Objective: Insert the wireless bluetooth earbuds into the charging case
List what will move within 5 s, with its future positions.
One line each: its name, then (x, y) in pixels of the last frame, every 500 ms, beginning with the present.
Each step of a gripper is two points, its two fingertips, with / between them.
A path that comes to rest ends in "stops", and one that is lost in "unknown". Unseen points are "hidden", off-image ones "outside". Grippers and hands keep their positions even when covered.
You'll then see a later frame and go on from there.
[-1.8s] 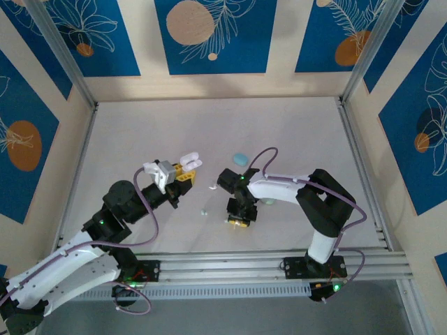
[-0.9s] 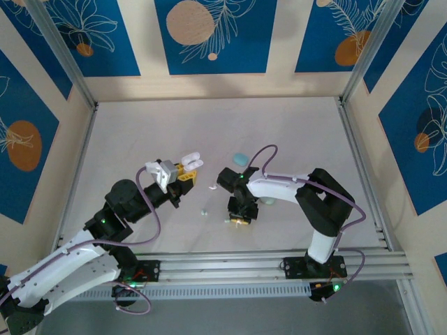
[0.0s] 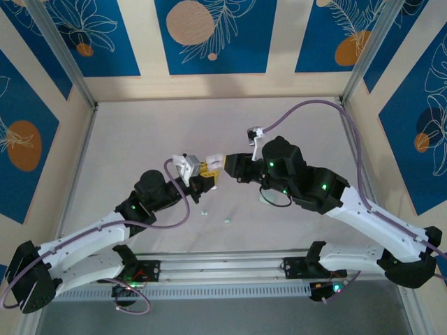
white charging case: (216, 162) (215, 161) (215, 161) (214, 161) (214, 161) (213, 160) (206, 156) (195, 157) (185, 158) (178, 159) (179, 160)
white earbud: (223, 162) hidden hidden hidden hidden hidden (203, 162) (192, 163) (182, 165) (175, 166) (175, 166)
robot's left gripper: (216, 168)/(218, 171) (217, 166)/(219, 169) (217, 165)/(220, 168) (217, 165)/(219, 168) (216, 164)/(219, 168) (216, 164)/(218, 168) (207, 161)/(210, 164) (190, 163)/(193, 166) (182, 164)/(186, 167) stops
robot's right gripper: (225, 159)/(230, 159) (216, 156)/(221, 155) (213, 158)/(219, 157) (212, 159)/(217, 158) (209, 160)/(216, 159) (209, 161)/(218, 159) (225, 148)/(236, 147) (239, 165)/(248, 169) (212, 180)/(225, 182) (209, 185)/(223, 186) (211, 187)/(224, 187)

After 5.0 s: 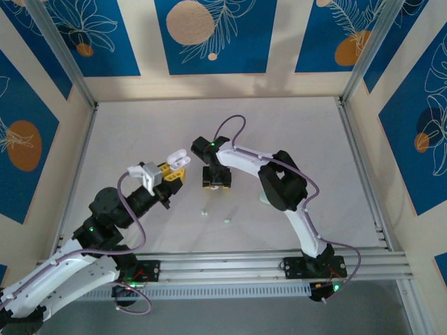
white charging case: (179, 160) (179, 160) (179, 160) (180, 160) (180, 159) (180, 158) (180, 158) (190, 158) (198, 158) (201, 157) (201, 157)
white earbud: (175, 166) (176, 166) (176, 166) (177, 166) (177, 165) (177, 165) (177, 165) (187, 164) (194, 164) (198, 163) (198, 162)
white earbud: (214, 188) (215, 187) (216, 186) (217, 186) (218, 186) (219, 185) (220, 184) hidden hidden hidden (205, 153)
robot's left gripper: (181, 165)/(184, 169) (182, 165)/(186, 169) (183, 165)/(186, 169) (182, 165)/(185, 169) (182, 165)/(185, 168) (182, 164)/(186, 168) (183, 164)/(186, 168) (189, 164)/(192, 168) (202, 164)/(205, 168) stops
robot's right gripper: (211, 187)/(223, 187) (221, 193)/(234, 193) (213, 182)/(224, 182) (215, 186)/(224, 185) (216, 185)/(224, 185) (215, 184)/(223, 184) (216, 184)/(223, 184) (226, 160)/(233, 160) (213, 147)/(221, 145) (206, 148)/(213, 146) (206, 149)/(213, 146)

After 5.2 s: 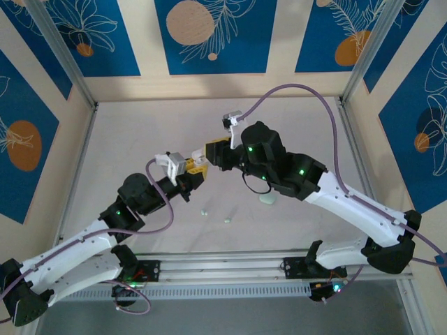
white charging case: (201, 156) (197, 153) (184, 152) (184, 153) (183, 153) (186, 153) (200, 155) stops
white earbud: (198, 162) (195, 159) (182, 158) (181, 158) (181, 158) (184, 159) (198, 160) stops
white earbud: (205, 153) hidden hidden (242, 211) (242, 213) (242, 211) hidden hidden hidden hidden hidden
robot's left gripper: (203, 162)/(206, 166) (199, 160)/(202, 163) (186, 159)/(190, 161) (185, 159)/(188, 162) (184, 159)/(188, 162) (186, 159)/(190, 162) (202, 162)/(205, 165) (206, 164)/(209, 167) stops
robot's right gripper: (207, 145)/(213, 143) (225, 140)/(231, 140) (244, 197)/(250, 197) (239, 210)/(246, 210) (239, 212)/(246, 212) (239, 199)/(245, 198) (227, 149)/(234, 148) (212, 148)/(218, 145) (208, 152)/(215, 148) (209, 155)/(215, 151) (206, 158)/(215, 153)

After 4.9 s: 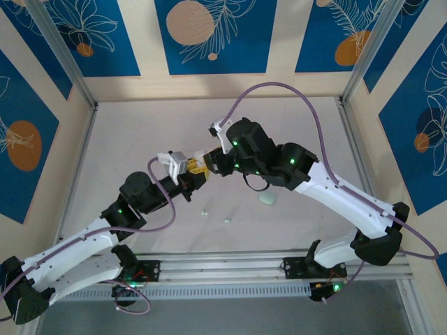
white charging case: (203, 157) (204, 156) (208, 159) (214, 167) (213, 166) (219, 168) (225, 170) (230, 172) stops
white earbud: (200, 163) (200, 161) (205, 165) (210, 172) hidden hidden hidden hidden hidden hidden hidden
white earbud: hidden hidden (214, 162) (219, 170) hidden hidden hidden hidden hidden hidden hidden
mint green charging case: (267, 198) (267, 198) (267, 198) (267, 198) (267, 198) (267, 198) (267, 198) (267, 198) (265, 201) (263, 203) (257, 197)
robot's left gripper: (206, 163)/(209, 166) (206, 162)/(209, 165) (209, 165)/(212, 169) (214, 171)/(217, 176) (213, 168)/(215, 173) (219, 177)/(223, 179) (226, 176)/(229, 175) (223, 173)/(228, 171) (212, 172)/(221, 170) (198, 162)/(207, 162) (192, 165)/(202, 165)
robot's right gripper: (206, 158)/(214, 153) (207, 158)/(218, 152) (220, 142)/(232, 141) (211, 153)/(221, 153) (224, 160)/(234, 160) (264, 175)/(275, 180) (268, 188)/(279, 193) (265, 186)/(277, 189) (261, 188)/(272, 191) (255, 200)/(267, 201) (256, 205)/(269, 204)

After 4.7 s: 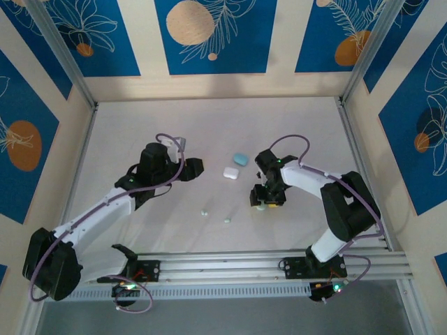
mint green charging case: (263, 204) (254, 193) (245, 182) (236, 176) (229, 176) (228, 175) (228, 172) (228, 170) (228, 170) (232, 168) (230, 174)
robot's left gripper: (194, 163)/(203, 163) (192, 165)/(202, 165) (194, 166)/(203, 166) (210, 161)/(219, 164) (222, 172)/(231, 176) (228, 174)/(231, 176) (221, 169)/(224, 169) (223, 167)/(226, 167) (224, 168)/(227, 167) (210, 165)/(218, 180) (220, 175)/(225, 195)
robot's right gripper: (256, 205)/(269, 205) (257, 204)/(269, 203) (247, 194)/(256, 192) (231, 184)/(237, 175) (225, 184)/(230, 174) (225, 183)/(230, 172) (227, 185)/(234, 169) (225, 181)/(231, 165) (224, 177)/(229, 165) (233, 175)/(235, 165) (230, 184)/(229, 173)

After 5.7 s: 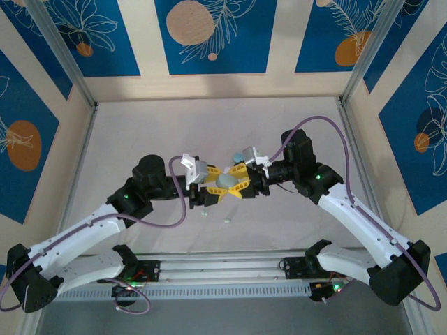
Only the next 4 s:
mint green charging case: (227, 181) (228, 178) (228, 174) (228, 171) (225, 169) (214, 163) (206, 163) (207, 165) (212, 167)
robot's left gripper: (225, 177)/(227, 191) (226, 178)/(228, 188) (226, 174)/(228, 182) (226, 174)/(228, 183) (221, 171)/(224, 179) (212, 165)/(216, 172) (203, 162)/(208, 170) (201, 165)/(205, 173) (207, 166)/(212, 174)
robot's right gripper: (229, 188)/(228, 178) (231, 187)/(229, 175) (233, 180)/(232, 168) (231, 163)/(234, 153) (236, 156)/(242, 147) (245, 158)/(254, 158) (229, 208)/(239, 210) (219, 202)/(229, 202) (231, 157)/(236, 164)

